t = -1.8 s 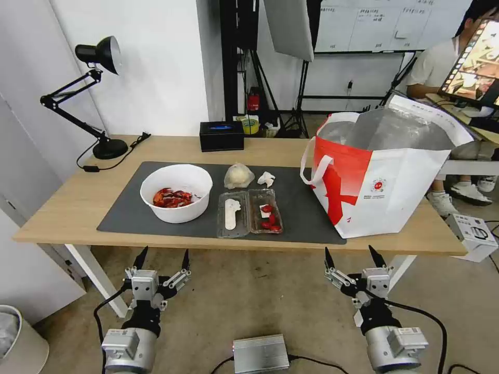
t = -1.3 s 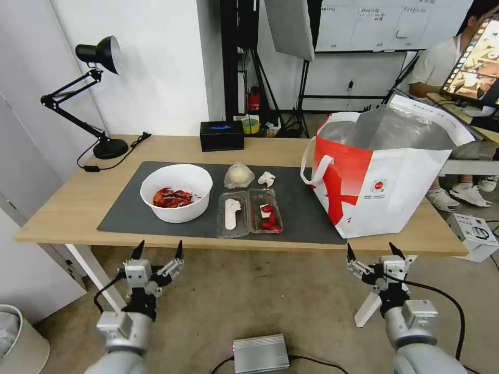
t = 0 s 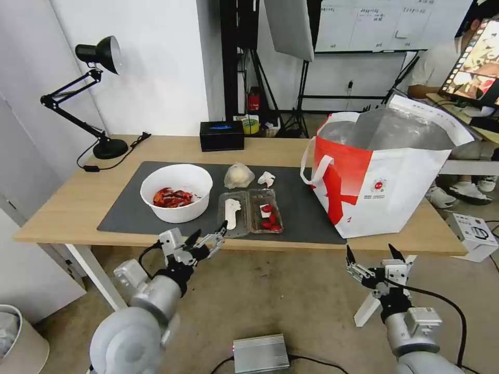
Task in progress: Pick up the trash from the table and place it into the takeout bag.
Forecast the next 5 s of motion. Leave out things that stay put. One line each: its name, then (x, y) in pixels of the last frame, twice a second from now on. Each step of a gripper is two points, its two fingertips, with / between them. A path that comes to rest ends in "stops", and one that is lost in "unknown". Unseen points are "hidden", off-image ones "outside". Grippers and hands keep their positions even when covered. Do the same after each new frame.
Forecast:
clear plastic clamshell box: (249, 213) (249, 213) (249, 213) (249, 212) (248, 211) (248, 210) (252, 208) (260, 208) stops
robot's left gripper: (199, 232)/(226, 222) (223, 236)/(247, 220) (241, 240)/(264, 222) (236, 238)/(256, 218) (238, 239)/(258, 220) (231, 232)/(250, 212) (233, 218)/(252, 200) (245, 215)/(268, 208) (245, 207)/(261, 209) (262, 212)/(262, 212) (263, 215)/(263, 215)
robot's right gripper: (390, 247)/(348, 248) (389, 250)/(348, 250) (393, 254)/(352, 254) (393, 255)/(352, 254) (393, 256)/(353, 255) (392, 258)/(352, 257) (390, 258)/(351, 257) (386, 254)/(347, 252) (368, 246)/(332, 242) (340, 233)/(313, 224) (320, 219)/(301, 205)

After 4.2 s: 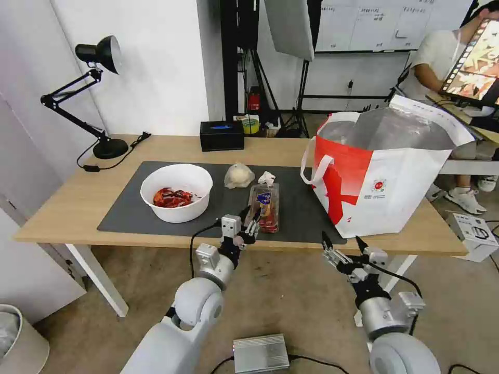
clear plastic clamshell box: (264, 208) (263, 207) (263, 208) (263, 208) (263, 208) (263, 208) (262, 208) (265, 207) (274, 206) (283, 205) (310, 180)
robot's left gripper: (251, 207)/(261, 209) (265, 214)/(265, 214) (262, 216)/(263, 216) (258, 217)/(258, 217) (258, 217)/(258, 217) (258, 217)/(258, 217) (258, 217)/(258, 217) (256, 216)/(256, 216) (231, 208)/(247, 211) (206, 219)/(237, 223) (179, 225)/(211, 226)
robot's right gripper: (355, 238)/(322, 233) (333, 226)/(309, 215) (312, 220)/(296, 203) (295, 214)/(283, 194) (283, 214)/(271, 193) (278, 216)/(265, 196) (272, 215)/(264, 203) (268, 211)/(268, 210) (273, 208)/(272, 208) (287, 206)/(287, 206) (313, 191)/(312, 191)

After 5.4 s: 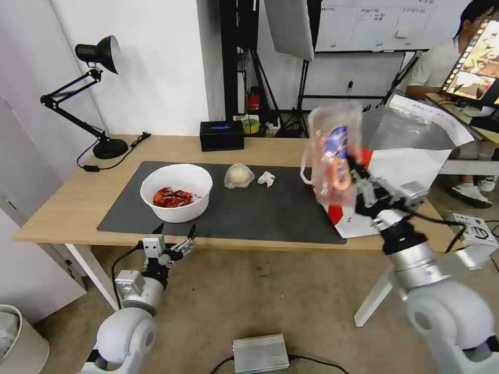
clear plastic clamshell box: (335, 154) (371, 136) (407, 117) (428, 106) hidden hidden hidden hidden hidden hidden hidden
robot's left gripper: (162, 225)/(195, 225) (159, 224)/(192, 224) (158, 223)/(192, 222) (163, 227)/(196, 227) (164, 229)/(197, 229) (164, 228)/(197, 228) (162, 227)/(195, 226) (159, 227)/(192, 226) (152, 228)/(187, 227) (149, 229)/(183, 229) (146, 230)/(181, 230)
robot's right gripper: (350, 158)/(350, 158) (423, 114)/(422, 114) (456, 89)/(456, 88) (428, 122)/(428, 121) (422, 127)/(421, 120) (424, 139)/(418, 113) (428, 106)/(408, 88) (394, 142)/(360, 142) (372, 203)/(336, 200) (346, 232)/(313, 231) (342, 233)/(309, 232)

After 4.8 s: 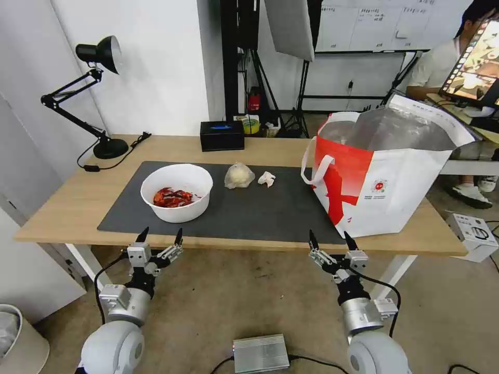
robot's right gripper: (344, 233)/(311, 232) (327, 221)/(294, 222) (302, 197)/(271, 201) (285, 170)/(257, 172) (282, 152)/(256, 152) (280, 169)/(255, 168) (282, 178)/(258, 178) (277, 178)/(257, 178) (270, 179)/(263, 179) (266, 177)/(266, 177) (260, 172)/(260, 172)

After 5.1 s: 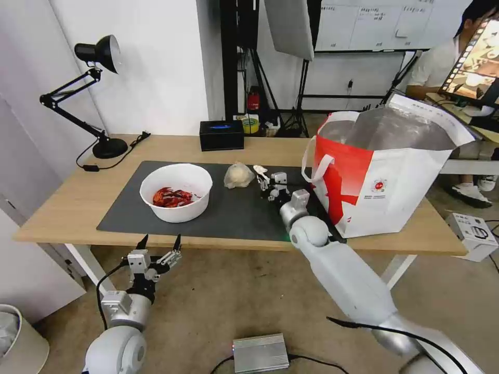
crumpled white tissue: (261, 172) (255, 181) (283, 185) (357, 135) (431, 85) (434, 92) (417, 105) hidden hidden hidden hidden
robot's right gripper: (257, 174)/(257, 174) (253, 182)/(253, 183) (289, 183)/(289, 183) (361, 131)/(361, 131) (425, 90)/(424, 90) (426, 99)/(426, 99) (421, 111)/(411, 106) (411, 124)/(386, 110) (402, 97)/(370, 92) (365, 115)/(331, 130) (346, 162)/(311, 178)

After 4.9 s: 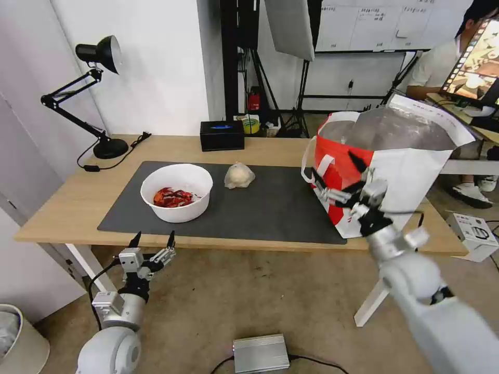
robot's right gripper: (348, 154)/(313, 170) (355, 190)/(317, 199) (350, 224)/(313, 225) (342, 239)/(306, 238) (341, 242)/(305, 241) (326, 218)/(291, 221) (302, 182)/(272, 186) (280, 155)/(251, 160) (263, 143)/(236, 147) (253, 152)/(228, 154) (251, 163)/(227, 166)

